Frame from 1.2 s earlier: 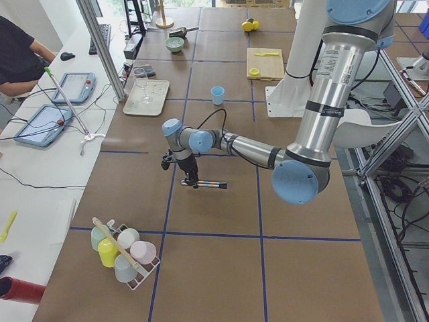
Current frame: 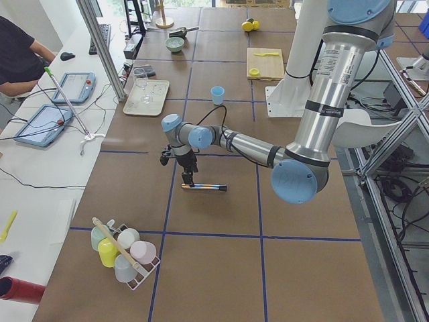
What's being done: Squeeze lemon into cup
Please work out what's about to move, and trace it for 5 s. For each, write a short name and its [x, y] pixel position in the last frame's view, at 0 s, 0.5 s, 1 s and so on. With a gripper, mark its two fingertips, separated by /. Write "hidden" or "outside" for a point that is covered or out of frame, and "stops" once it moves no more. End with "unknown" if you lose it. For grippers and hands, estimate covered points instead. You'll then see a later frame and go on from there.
robot's left gripper: [193, 186]/[196, 173] [178, 161]/[183, 146] [159, 163]/[166, 146] [160, 203]/[169, 182] [158, 207]/[167, 186] [169, 230]/[176, 207] [182, 228]/[188, 204] [185, 234]/[191, 210] [187, 238]/[192, 214] stops
robot's right gripper: outside outside [205, 0]/outside [208, 2]/outside [214, 1]/outside stops

